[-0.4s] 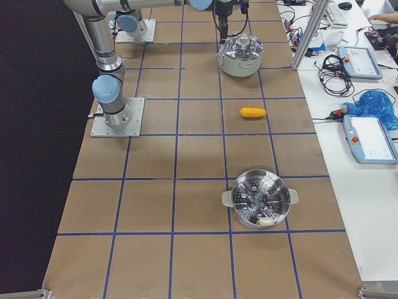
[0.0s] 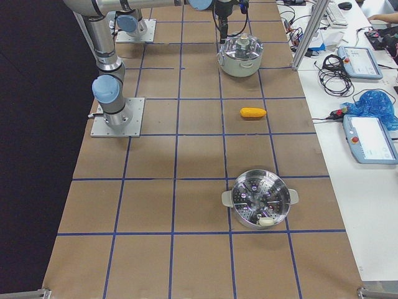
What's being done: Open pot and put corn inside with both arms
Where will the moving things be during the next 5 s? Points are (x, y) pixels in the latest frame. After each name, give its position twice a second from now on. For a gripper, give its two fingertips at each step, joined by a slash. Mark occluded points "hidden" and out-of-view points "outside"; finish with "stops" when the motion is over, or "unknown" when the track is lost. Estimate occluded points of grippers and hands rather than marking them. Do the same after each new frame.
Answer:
yellow corn cob: (253, 113) (253, 113) (253, 113) (253, 113) (253, 113) (253, 113) (252, 98) (250, 82) (249, 69) (247, 57) (245, 48)
glass pot lid: (242, 45) (242, 45) (242, 45) (242, 45) (242, 45) (242, 45) (242, 44) (242, 42) (240, 35) (238, 28) (237, 23)
right gripper: (223, 44)/(223, 39) (230, 57)/(230, 53) (237, 71)/(237, 66) (244, 86)/(244, 80) (250, 102)/(249, 95) (255, 118)/(255, 111) (254, 103)/(253, 96) (251, 87)/(251, 81) (250, 73)/(250, 68) (248, 60)/(248, 56) (247, 51)/(247, 47)
left gripper: outside outside outside outside outside (245, 41)/(244, 37) (244, 40)/(244, 36) (244, 38)/(244, 35) (242, 31)/(242, 28) (240, 24)/(240, 21) (238, 19)/(238, 16)

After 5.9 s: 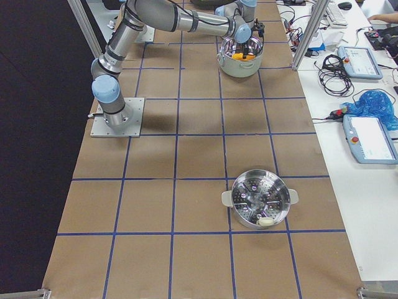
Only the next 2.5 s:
right gripper: (245, 59)/(245, 54) (231, 48)/(231, 43) (215, 44)/(216, 39) (209, 45)/(210, 40) stops

